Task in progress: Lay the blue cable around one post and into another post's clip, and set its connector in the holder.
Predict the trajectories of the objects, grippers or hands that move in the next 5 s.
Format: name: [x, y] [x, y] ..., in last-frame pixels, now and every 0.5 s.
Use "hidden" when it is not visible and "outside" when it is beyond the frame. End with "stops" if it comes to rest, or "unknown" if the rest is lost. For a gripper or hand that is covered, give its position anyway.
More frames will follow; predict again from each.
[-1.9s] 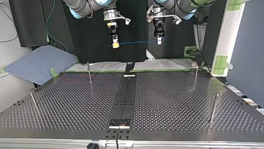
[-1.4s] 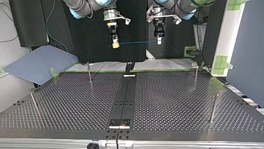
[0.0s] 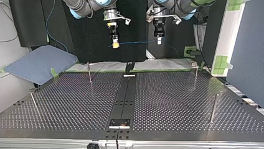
blue cable: [147, 42] [147, 42] [147, 42] [147, 42] [147, 42] [150, 38] [152, 35] [153, 37] [153, 43] [155, 51] [162, 54]
robot's left gripper: [159, 43] [159, 43] [159, 43] [159, 44] [159, 44] [159, 41] [158, 39] [158, 40] [161, 48] [167, 55] [175, 57]
robot's right gripper: [116, 45] [116, 45] [116, 45] [116, 45] [116, 45] [121, 44] [130, 39] [129, 41] [129, 49] [131, 56] [134, 60]

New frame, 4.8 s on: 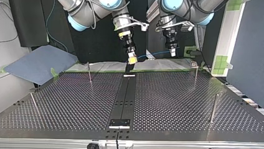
blue cable: [160, 53] [165, 57] [169, 61] [174, 64] [179, 70] [183, 75] [189, 81] [198, 88] [200, 92] [202, 95] [200, 99]
robot's left gripper: [173, 55] [179, 62] [187, 66] [197, 66] [208, 72] [216, 75] [230, 86] [244, 99] [249, 110] [244, 110] [241, 111]
robot's right gripper: [133, 60] [136, 63] [137, 70] [140, 74] [145, 78] [150, 82] [155, 86] [162, 90] [163, 95] [163, 94] [158, 96]

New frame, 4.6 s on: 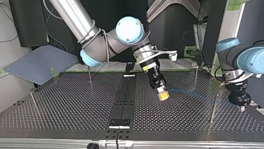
blue cable: [202, 96] [200, 99] [197, 102] [194, 105] [191, 105] [189, 105] [185, 105] [181, 104] [176, 103] [171, 101] [166, 100]
robot's left gripper: [242, 110] [241, 111] [235, 111] [227, 110] [220, 110] [216, 109] [212, 105] [213, 104] [208, 103] stops
robot's right gripper: [163, 94] [157, 97] [152, 102] [148, 103] [140, 102] [137, 96] [130, 91] [120, 88] [106, 85] [94, 83] [82, 78]

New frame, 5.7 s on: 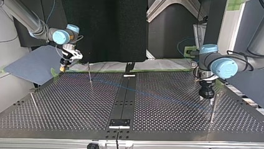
blue cable: [160, 98] [157, 90] [155, 82] [155, 82] [159, 77] [161, 76] [164, 78] [165, 80] [166, 81] stops
robot's left gripper: [206, 102] [205, 102] [204, 102] [203, 102] [203, 102] [204, 101] [204, 94] [202, 87] [200, 82] [202, 77] [198, 80]
robot's right gripper: [64, 68] [61, 54] [67, 42] [70, 39] [72, 45] [67, 53] [67, 54] [68, 53] [70, 53] [72, 54] [72, 54]

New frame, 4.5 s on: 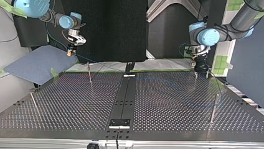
blue cable: [167, 81] [168, 81] [169, 82] [171, 77] [172, 73] stops
robot's left gripper: [202, 77] [198, 80] [190, 75] [191, 77] [189, 72] [179, 67] [173, 58] [162, 45] [162, 49] [166, 57] [173, 62]
robot's right gripper: [72, 54] [72, 54] [73, 54] [74, 54] [74, 54] [75, 53] [75, 54] [76, 54] stops

